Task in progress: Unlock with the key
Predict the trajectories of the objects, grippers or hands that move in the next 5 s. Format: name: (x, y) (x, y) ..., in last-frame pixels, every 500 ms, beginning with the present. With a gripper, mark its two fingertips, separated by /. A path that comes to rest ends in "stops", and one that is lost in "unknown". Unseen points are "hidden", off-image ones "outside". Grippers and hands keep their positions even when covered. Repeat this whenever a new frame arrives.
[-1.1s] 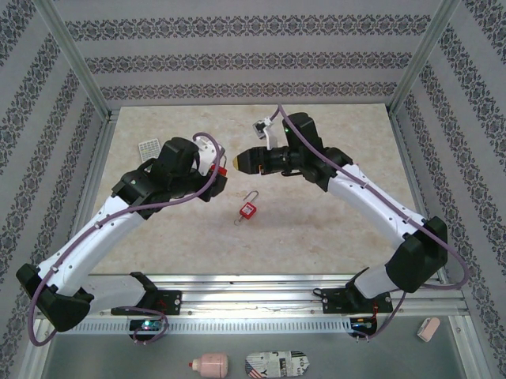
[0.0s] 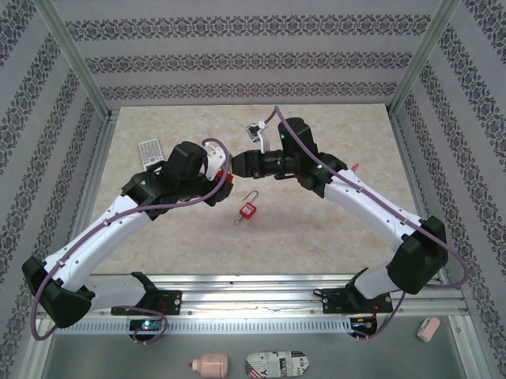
red padlock with key: (226, 172) (226, 175) (226, 177) (229, 176) (234, 178) (237, 182) (230, 188) (224, 193) (217, 200) (216, 208) (216, 211)
robot's left gripper: (221, 180)/(229, 185) (221, 184)/(229, 190) (216, 181)/(225, 187) (220, 181)/(229, 187) (227, 185)/(234, 191) (231, 189)/(237, 195) (226, 198)/(232, 204) (214, 197)/(221, 202) (199, 203)/(207, 207) (212, 212)/(220, 216) (207, 211)/(214, 215)
robot's right gripper: (226, 167)/(232, 166) (229, 169)/(230, 169) (231, 166)/(232, 166) (233, 164)/(234, 164) (240, 167)/(240, 167) (245, 172)/(245, 172) (249, 170)/(252, 166) (251, 170)/(261, 165) (255, 175)/(269, 171) stops

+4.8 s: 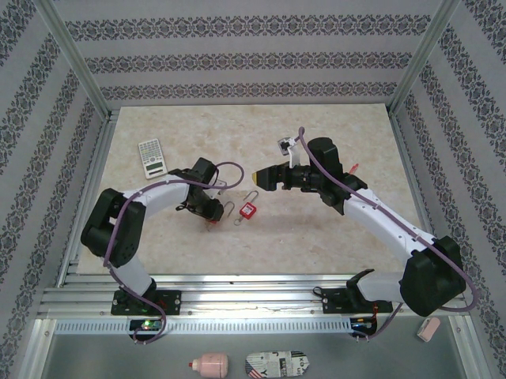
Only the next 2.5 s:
red padlock with key: (219, 214) (210, 208) stops
robot's left gripper: (210, 214)/(217, 217) (199, 206)/(215, 213) (160, 182)/(189, 180) (128, 198)/(156, 192) (135, 189)/(164, 186) (144, 173)/(171, 172)
robot's right gripper: (253, 176)/(268, 172) (254, 177)/(268, 173) (301, 175)/(324, 177) (330, 190)/(358, 193) (336, 174)/(363, 177) (334, 169)/(362, 173)

